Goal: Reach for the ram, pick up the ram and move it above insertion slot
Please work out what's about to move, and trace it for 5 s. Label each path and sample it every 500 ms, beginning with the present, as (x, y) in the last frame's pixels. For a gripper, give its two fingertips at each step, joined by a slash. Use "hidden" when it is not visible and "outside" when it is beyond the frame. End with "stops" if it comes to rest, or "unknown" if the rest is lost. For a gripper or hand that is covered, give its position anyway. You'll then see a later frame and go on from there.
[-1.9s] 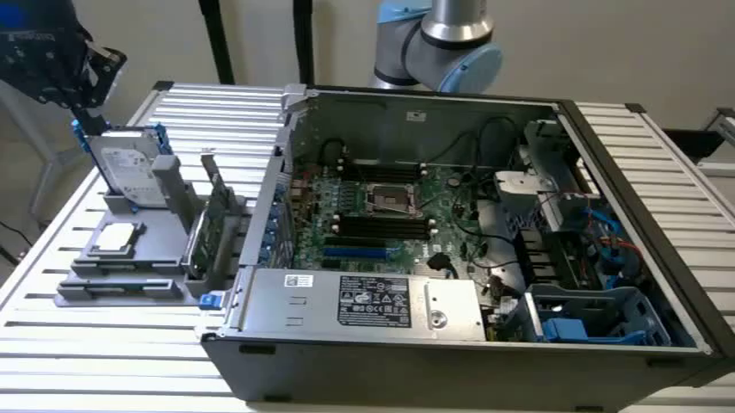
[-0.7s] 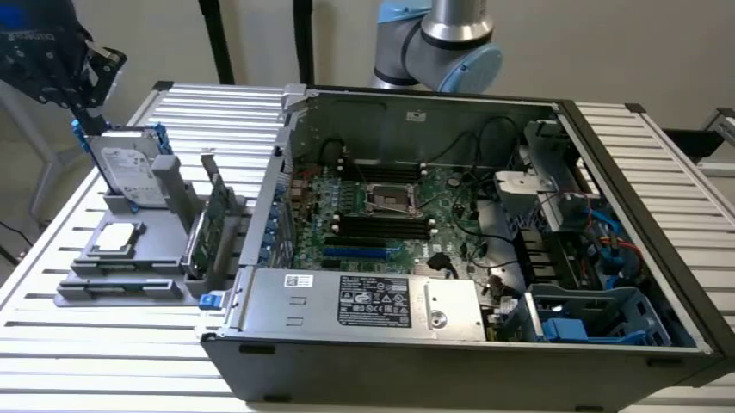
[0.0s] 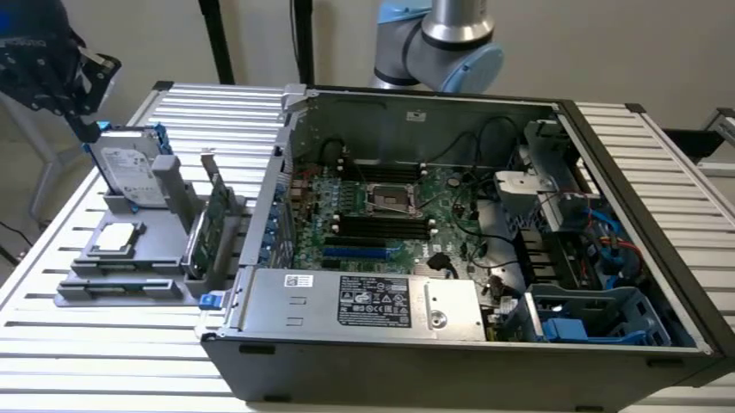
gripper: (100, 137)/(99, 137) (92, 149)/(92, 149) (86, 160)/(85, 160) (81, 173)/(80, 173) (79, 182)/(78, 182) stops

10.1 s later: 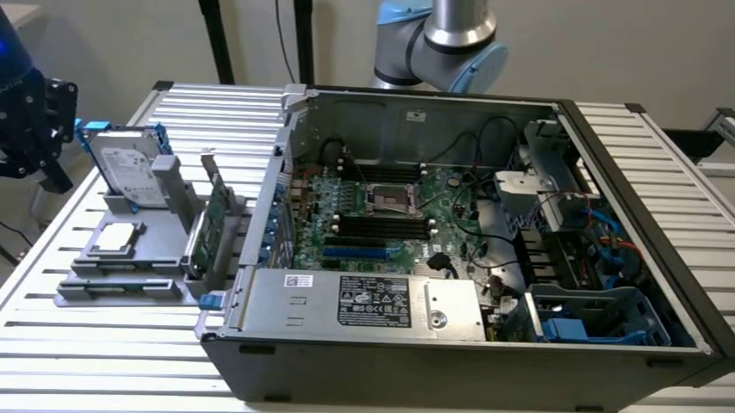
gripper: (71, 191)/(70, 192) (72, 193)/(72, 194) (74, 196)/(73, 196) (75, 198)/(75, 198) (77, 199)/(77, 199) (77, 199)/(77, 199) (82, 194)/(76, 208) (87, 195)/(78, 219) (89, 202)/(80, 226) (91, 209)/(82, 234) (93, 217)/(84, 242)

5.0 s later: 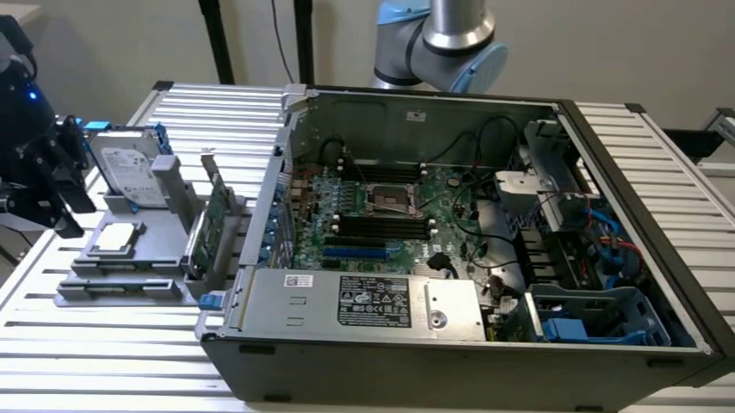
gripper: (93, 217)/(84, 242) (93, 224)/(85, 249) (95, 231)/(86, 256) (96, 238)/(87, 263) (98, 243)/(89, 269) (100, 248)/(93, 273) (103, 253)/(96, 278) (106, 257)/(99, 282) (109, 262)/(101, 286) (112, 266)/(105, 290) (115, 269)/(108, 293)

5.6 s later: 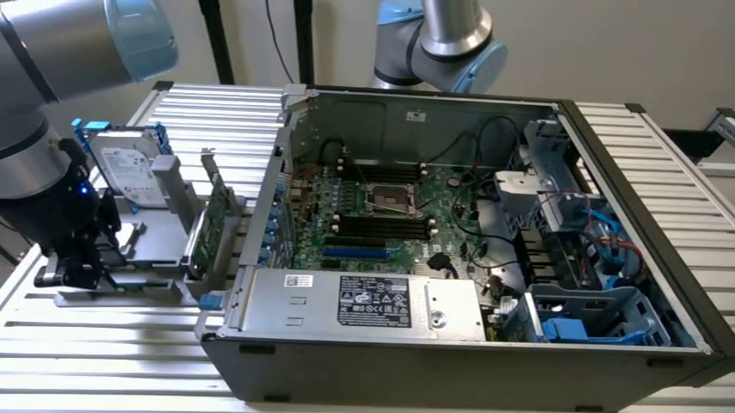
green RAM stick: (119, 289) (119, 289) (119, 289) (119, 288) (119, 288) (119, 287) (119, 287) (118, 283) (116, 280) (115, 276) (110, 270)
gripper: (119, 271)/(112, 295) (121, 274)/(115, 298) (123, 276)/(116, 300) (125, 276)/(118, 300) (126, 276)/(120, 300) (126, 281)/(122, 296) (124, 287)/(123, 291) (124, 288)/(123, 290) (124, 287)/(123, 289) (121, 283)/(121, 285) (116, 275)/(115, 277)

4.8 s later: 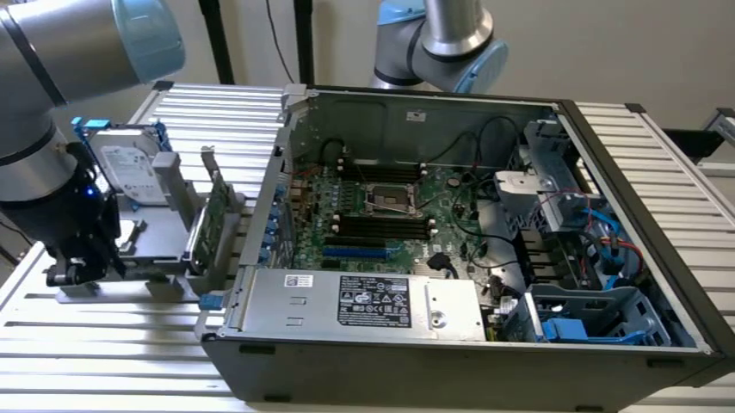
green RAM stick: (114, 274) (104, 265) (95, 255) (90, 245) (87, 234) (88, 219) (90, 204) (95, 189) (105, 178) (115, 174) (122, 172)
gripper: (119, 279)/(118, 281) (112, 269)/(111, 271) (106, 258)/(105, 260) (101, 249)/(100, 252) (97, 237)/(96, 240) (106, 222)/(105, 225) (115, 205)/(114, 208) (122, 187)/(121, 190) (131, 177)/(130, 180) (146, 173)/(145, 176) (161, 170)/(161, 172)

